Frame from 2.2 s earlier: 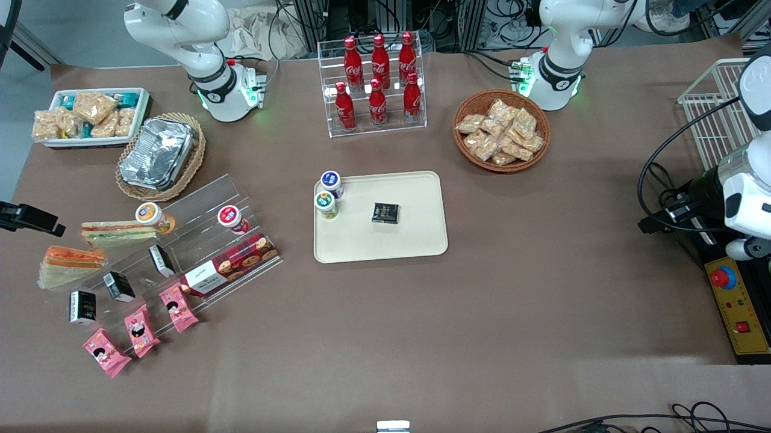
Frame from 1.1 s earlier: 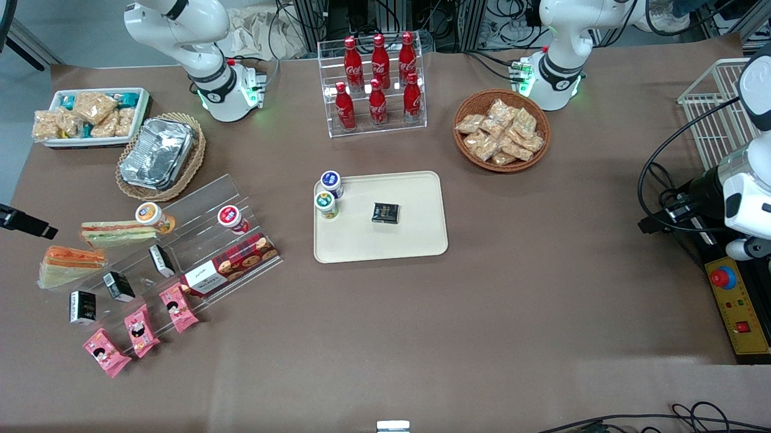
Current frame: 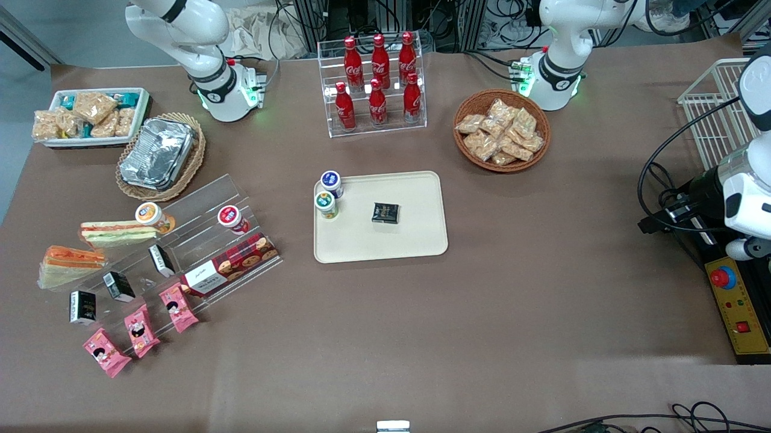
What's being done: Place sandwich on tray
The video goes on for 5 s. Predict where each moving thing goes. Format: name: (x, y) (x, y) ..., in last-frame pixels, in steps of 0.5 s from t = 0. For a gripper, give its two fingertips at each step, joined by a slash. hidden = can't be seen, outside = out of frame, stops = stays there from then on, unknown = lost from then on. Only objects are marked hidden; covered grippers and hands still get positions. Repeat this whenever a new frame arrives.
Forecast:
wrapped sandwich with orange filling: (70, 265) (70, 265) (70, 265) (70, 265) (70, 265) (72, 268) (75, 275) (58, 274) (53, 269) (104, 267) (183, 268)
gripper: outside (2, 225)/outside (23, 241)/(13, 277) (49, 249)/(38, 284) (61, 255)/(51, 288) (67, 256)/(59, 288) (80, 271)/(78, 286) (57, 272)/(56, 281) (43, 264)/(43, 273) (113, 269)/(111, 279) (177, 264)/(177, 274)

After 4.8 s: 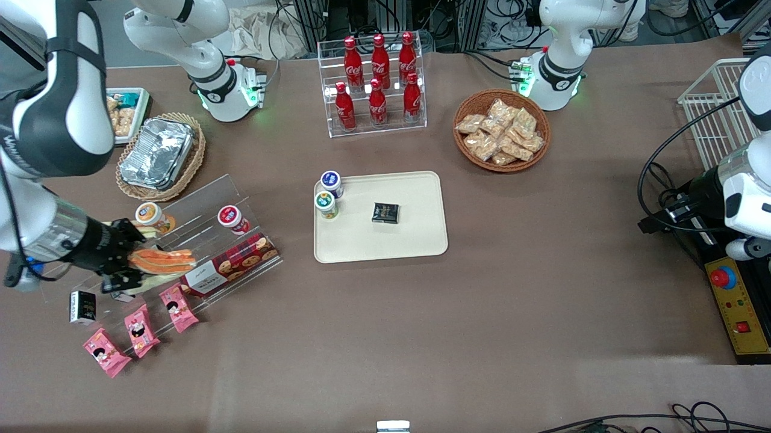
wrapped sandwich with orange filling: (158, 266) (219, 270) (278, 273) (330, 264) (361, 250) (369, 242) (373, 240) stops
gripper: (156, 265)/(154, 276) (213, 271)/(213, 281) (273, 274)/(273, 283) (333, 265)/(333, 274) (367, 246)/(367, 253) (371, 239)/(371, 246) (375, 238)/(375, 248) (380, 221)/(384, 249) (375, 218)/(379, 248) (332, 202)/(343, 235) (250, 192)/(274, 221)

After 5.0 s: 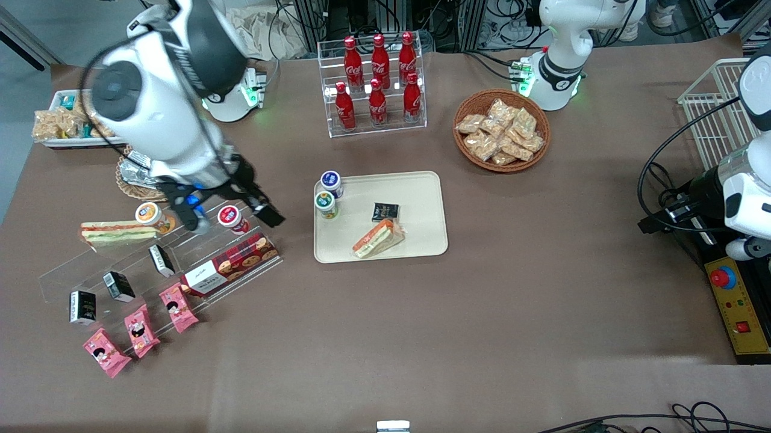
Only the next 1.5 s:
gripper: (258, 192)/(280, 221) (198, 191)/(230, 212) (134, 208)/(171, 220) (41, 216)/(82, 213)

